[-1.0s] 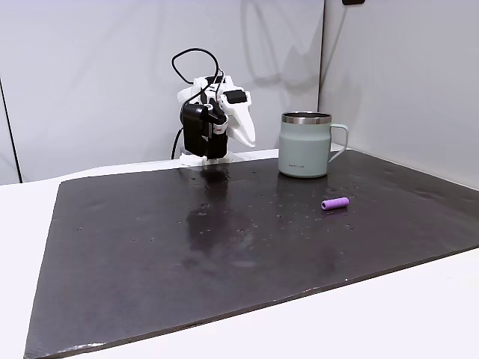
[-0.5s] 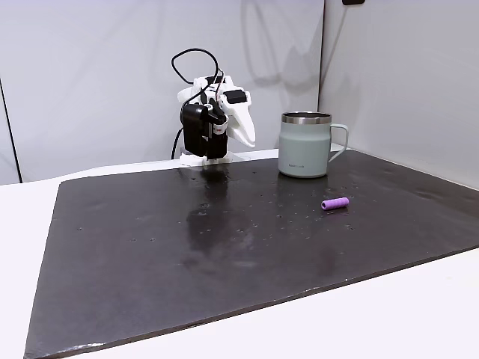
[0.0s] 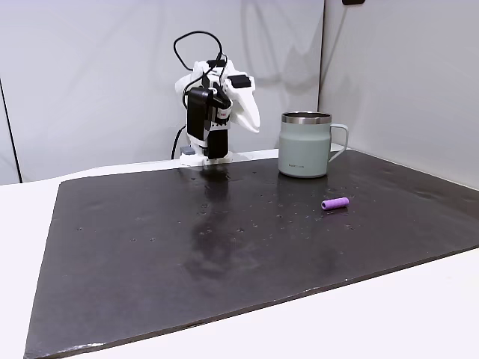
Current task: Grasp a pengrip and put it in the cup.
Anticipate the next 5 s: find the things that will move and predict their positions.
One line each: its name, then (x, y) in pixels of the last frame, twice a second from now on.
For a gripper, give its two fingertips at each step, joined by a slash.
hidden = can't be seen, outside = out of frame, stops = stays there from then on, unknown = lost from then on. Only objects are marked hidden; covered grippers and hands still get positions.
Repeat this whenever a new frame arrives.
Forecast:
purple pen grip: (335, 203) (335, 203) (335, 203) (335, 203) (335, 203) (335, 203) (335, 178) (329, 113) (317, 67) hidden hidden
white robot gripper: (257, 132)/(258, 126) (280, 101)/(283, 94) (304, 122)/(313, 117) (319, 151)/(331, 150) (327, 185)/(340, 190) (329, 201)/(341, 210) (330, 177)/(335, 181) (323, 112)/(329, 114) (309, 71)/(321, 68) (306, 78)/(329, 68) (304, 85)/(336, 67)

